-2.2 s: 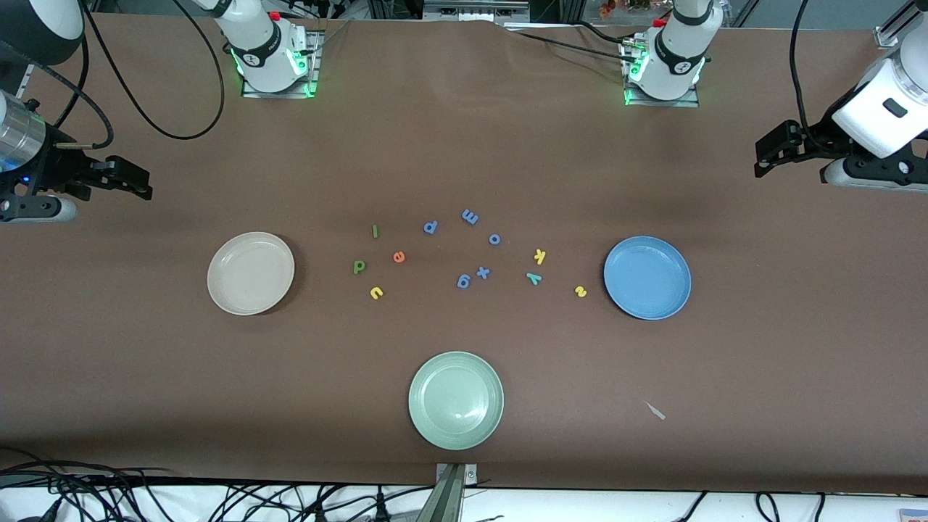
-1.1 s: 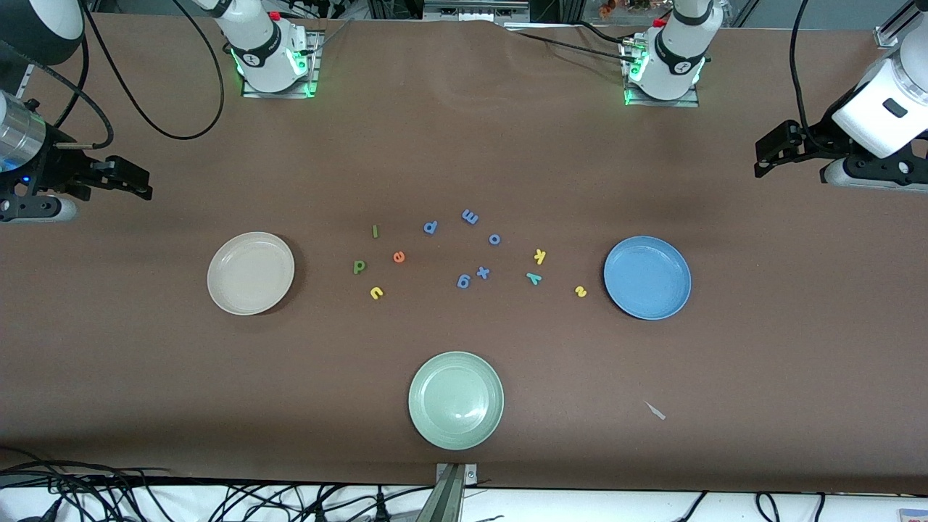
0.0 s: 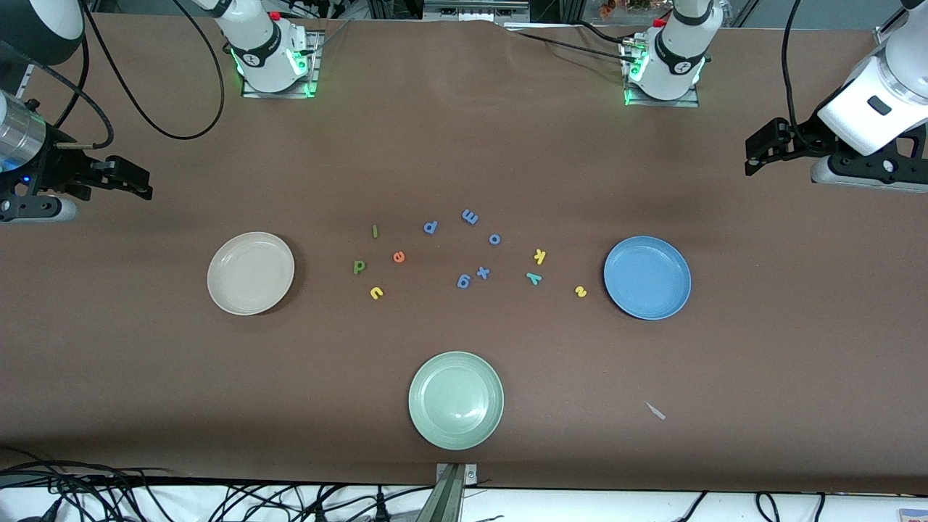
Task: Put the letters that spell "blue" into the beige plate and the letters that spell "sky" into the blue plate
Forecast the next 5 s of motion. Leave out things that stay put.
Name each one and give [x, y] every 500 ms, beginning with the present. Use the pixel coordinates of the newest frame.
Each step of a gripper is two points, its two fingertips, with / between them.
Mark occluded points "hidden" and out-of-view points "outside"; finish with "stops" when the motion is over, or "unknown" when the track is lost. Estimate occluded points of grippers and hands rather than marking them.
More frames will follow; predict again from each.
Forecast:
robot's left gripper: [748, 169]/[810, 174] [747, 168]/[808, 174] [746, 167]/[808, 172] [746, 165]/[808, 170] [747, 165]/[808, 170] [747, 165]/[808, 170] [747, 165]/[809, 170] [748, 165]/[810, 170] [752, 166]/[814, 170] [752, 168]/[814, 172] [735, 185]/[793, 190]

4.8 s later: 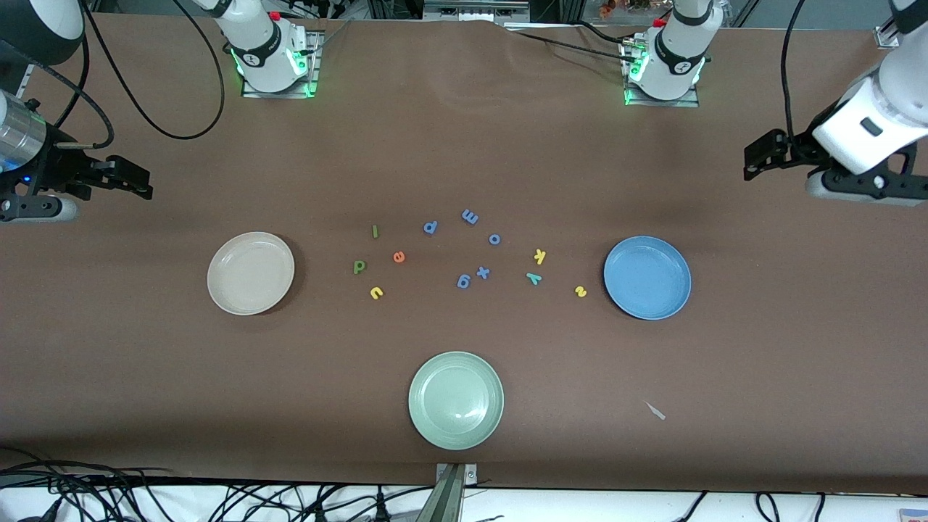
yellow letter s: [580, 291] [580, 291] [580, 291] [580, 291] hidden hidden hidden hidden hidden hidden [628, 294]
robot's left gripper: [747, 173]/[807, 177] [705, 206]/[757, 212] [626, 260]/[669, 270] [587, 279]/[629, 274] [566, 291]/[602, 275] [576, 289]/[598, 277] [575, 290]/[595, 279] [577, 286]/[591, 278] [581, 285]/[588, 281] [604, 278]/[612, 275] [620, 276]/[645, 268]
robot's right gripper: [92, 195]/[148, 195] [110, 213]/[166, 211] [205, 265]/[254, 256] [271, 287]/[314, 278] [320, 282]/[359, 282] [335, 272]/[372, 274] [338, 266]/[373, 268] [348, 267]/[367, 269] [353, 268]/[364, 269] [300, 267]/[312, 266] [252, 268]/[270, 267]

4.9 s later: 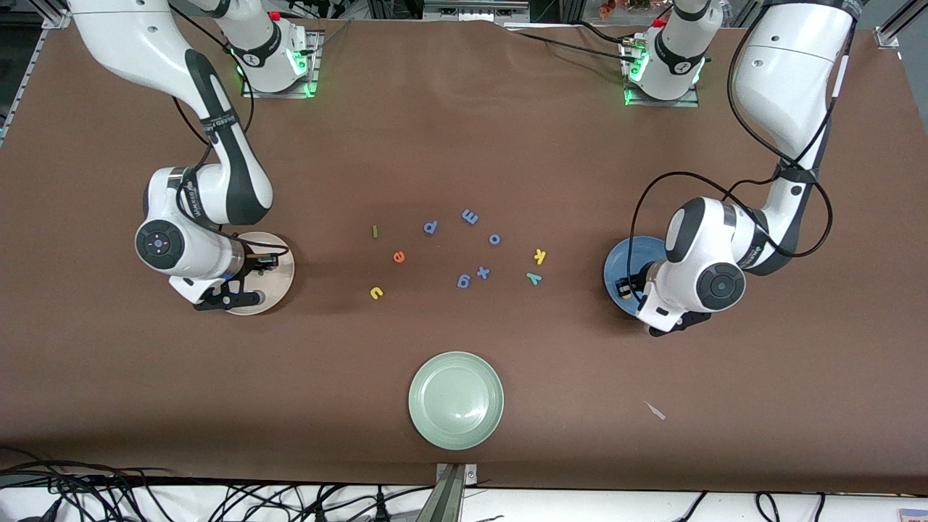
green letter l: [376, 231] [376, 231] [376, 231] [376, 231] hidden hidden hidden hidden hidden hidden [261, 302]
teal letter y: [534, 278] [534, 278] [534, 278] [534, 278] [534, 278] hidden hidden hidden hidden hidden [639, 294]
robot's left gripper: [625, 276]/[646, 268] [568, 267]/[607, 260] [522, 263]/[560, 258] [522, 265]/[558, 276] [516, 263]/[547, 275] [522, 267]/[546, 276] [536, 274]/[551, 279] [570, 268]/[587, 272] [635, 270]/[655, 275] [605, 259]/[646, 264] [536, 243]/[575, 243]
robot's right gripper: [256, 268]/[269, 267] [264, 266]/[302, 263] [314, 249]/[353, 247] [340, 238]/[376, 235] [349, 235]/[384, 230] [360, 234]/[380, 231] [367, 237]/[370, 237] [305, 260]/[309, 260] [255, 274]/[265, 273] [258, 284]/[297, 284] [320, 287]/[358, 292]

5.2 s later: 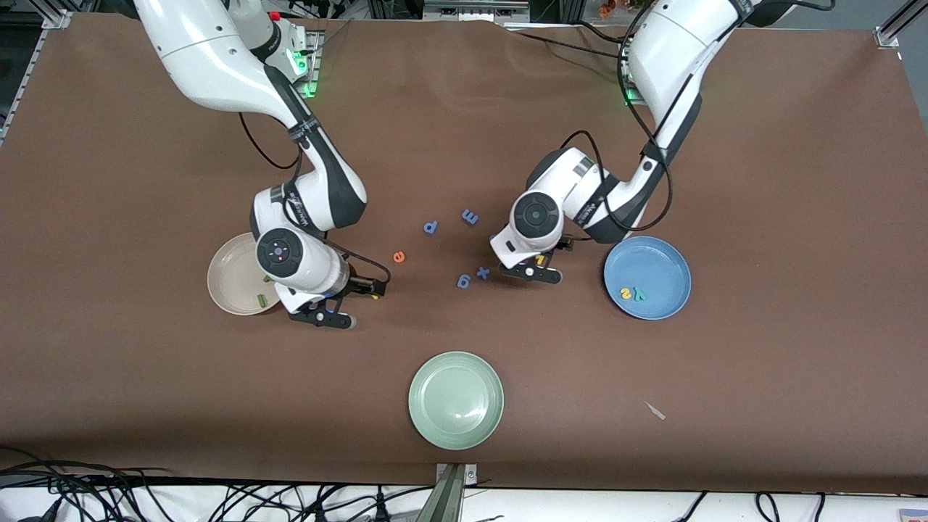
yellow letter u: [377, 293] [377, 293] [377, 293] [377, 293] [376, 294] [375, 295] [345, 294] [293, 290] [260, 287] hidden [262, 287]
yellow letter k: [539, 257] [539, 257] [539, 257] hidden hidden [671, 294] stops
robot's left gripper: [522, 235]/[560, 240] [526, 238]/[560, 250] [539, 246]/[550, 251] [576, 261]/[586, 266] [656, 266]/[674, 275] [637, 251]/[680, 269] [712, 190]/[773, 198] [768, 176]/[831, 175] [758, 172]/[819, 173] stops
robot's right gripper: [339, 286]/[376, 292] [348, 291]/[386, 289] [352, 294]/[388, 284] [359, 295]/[389, 286] [364, 296]/[385, 289] [369, 296]/[379, 293] [341, 303]/[351, 300] [268, 294]/[279, 291] [255, 287]/[279, 282] [312, 275]/[351, 274] [367, 259]/[405, 262]

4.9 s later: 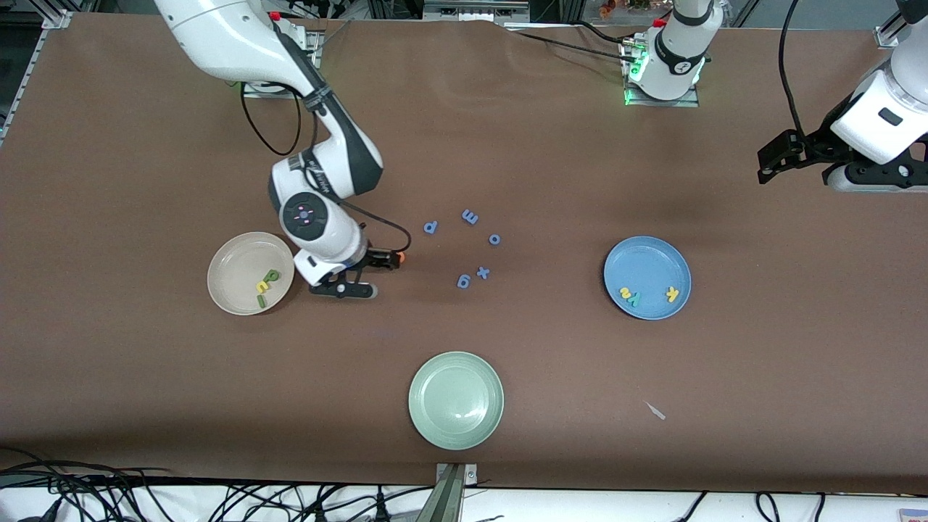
orange letter e: [399, 257] [399, 257] [399, 257] [399, 257] [363, 266] [304, 281] [278, 292] [270, 296] stops
robot's right gripper: [352, 264]/[390, 266] [381, 254]/[417, 256] [383, 254]/[415, 257] [391, 255]/[407, 257] [388, 263]/[399, 264] [298, 278]/[310, 278] [242, 280]/[262, 281] [237, 268]/[280, 268] [204, 239]/[253, 238] [125, 196]/[176, 193] [84, 187]/[136, 186]

